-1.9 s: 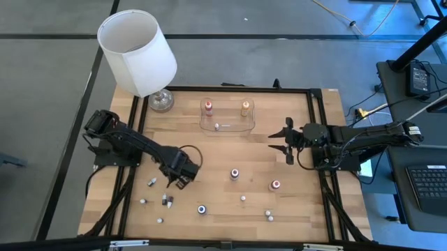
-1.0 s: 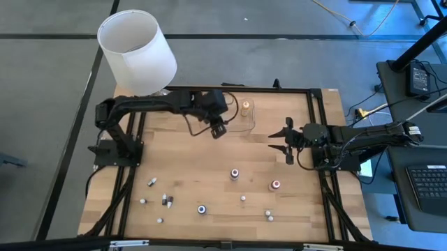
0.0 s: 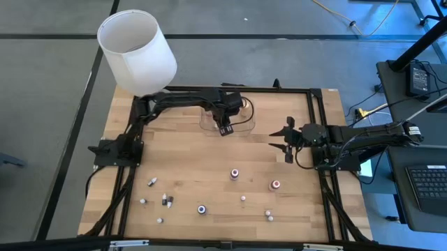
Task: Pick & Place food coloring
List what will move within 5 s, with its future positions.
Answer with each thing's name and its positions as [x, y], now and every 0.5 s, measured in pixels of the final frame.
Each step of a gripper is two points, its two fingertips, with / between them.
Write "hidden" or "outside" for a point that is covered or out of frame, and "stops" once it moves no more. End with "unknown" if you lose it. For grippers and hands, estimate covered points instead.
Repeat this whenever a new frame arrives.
robot's left gripper: [223, 122]/[224, 124] [223, 123]/[224, 126] [224, 126]/[225, 130] [223, 124]/[224, 129] [238, 127]/[238, 132] [225, 146]/[225, 151] [221, 147]/[221, 153] stops
robot's right gripper: [269, 144]/[269, 136] [269, 144]/[270, 136] [269, 144]/[270, 136] [269, 144]/[270, 136] [270, 148]/[270, 140] [270, 149]/[270, 142] [268, 156]/[265, 142] [275, 178]/[268, 164] [274, 191]/[270, 177] [276, 190]/[273, 178] [275, 186]/[274, 180]

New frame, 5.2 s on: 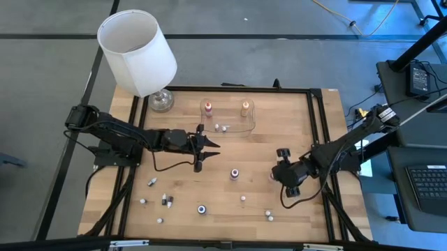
pink food coloring bottle: [275, 177] [257, 136] hidden hidden [235, 109] [236, 109] stops
robot's left gripper: [220, 147]/[220, 153] [220, 148]/[220, 153] [220, 148]/[220, 153] [219, 148]/[219, 154] [219, 148]/[219, 154] [219, 148]/[219, 154] [219, 148]/[219, 154] [219, 149]/[218, 154] [218, 149]/[218, 154] [218, 149]/[218, 154] [189, 153]/[192, 157]
robot's right gripper: [275, 178]/[274, 172] [256, 135]/[255, 128] [238, 111]/[237, 106] [235, 108]/[234, 103] [237, 109]/[236, 100] [237, 107]/[238, 97] [237, 104]/[238, 93] [241, 101]/[242, 91] [244, 97]/[246, 86] [259, 141]/[256, 128] [264, 145]/[265, 132]

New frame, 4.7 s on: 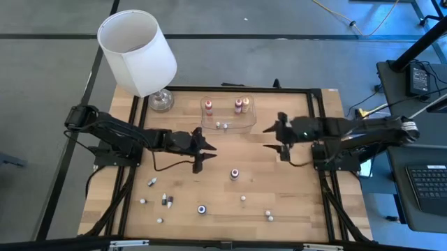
small blue dropper bottle: [152, 182] [152, 182] [152, 182] [152, 182] [152, 182] [152, 182] [151, 182] [153, 182] [163, 178] hidden hidden
robot's left gripper: [216, 151]/[217, 156] [176, 165]/[180, 168] [162, 180]/[166, 183] [156, 172]/[160, 176] [159, 176]/[162, 180] [152, 179]/[156, 182] [150, 180]/[154, 183] [151, 180]/[154, 183] [175, 169]/[176, 170] [215, 150]/[216, 152] [216, 153]/[218, 155]

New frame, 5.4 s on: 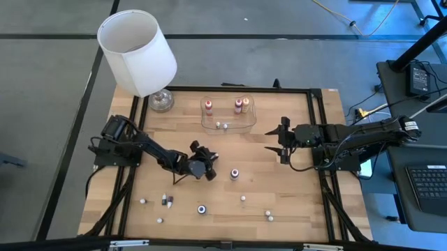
robot's left gripper: [217, 154]/[218, 157] [217, 153]/[219, 157] [215, 150]/[219, 159] [213, 147]/[216, 155] [216, 149]/[218, 158] [217, 151]/[218, 160] [217, 153]/[218, 162] [217, 151]/[218, 159] [217, 153]/[217, 157] [224, 148]/[225, 150] [229, 120]/[229, 121]

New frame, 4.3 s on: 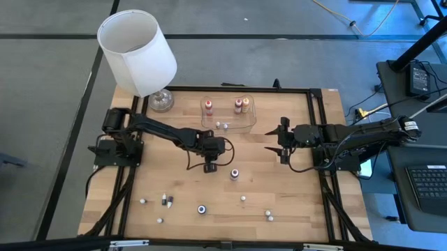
robot's left gripper: [217, 154]/[218, 155] [230, 129]/[230, 131] [232, 117]/[233, 119] [232, 123]/[233, 124] [231, 123]/[233, 126] [231, 121]/[233, 124] [237, 135]/[237, 139] [217, 144]/[217, 147] [213, 143]/[213, 146] stops
robot's right gripper: [265, 147]/[265, 135] [264, 147]/[265, 135] [265, 147]/[265, 135] [265, 148]/[265, 135] [265, 147]/[265, 135] [265, 148]/[265, 135] [264, 148]/[265, 135] [260, 154]/[259, 140] [245, 171]/[241, 154] [236, 180]/[231, 165] [236, 178]/[232, 168]

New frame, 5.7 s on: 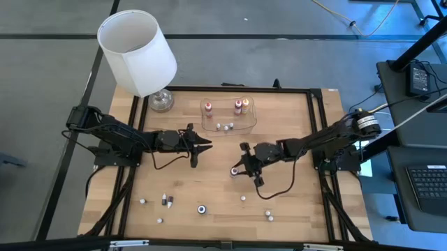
purple food coloring bottle: [234, 172] [233, 124] [229, 106] stops
robot's right gripper: [235, 173]/[233, 168] [233, 115]/[234, 109] [226, 105]/[227, 100] [227, 107]/[229, 103] [228, 107]/[231, 102] [228, 107]/[231, 102] [228, 108]/[232, 101] [228, 105]/[233, 96] [234, 123]/[235, 112] [261, 173]/[255, 163] [263, 179]/[257, 168]

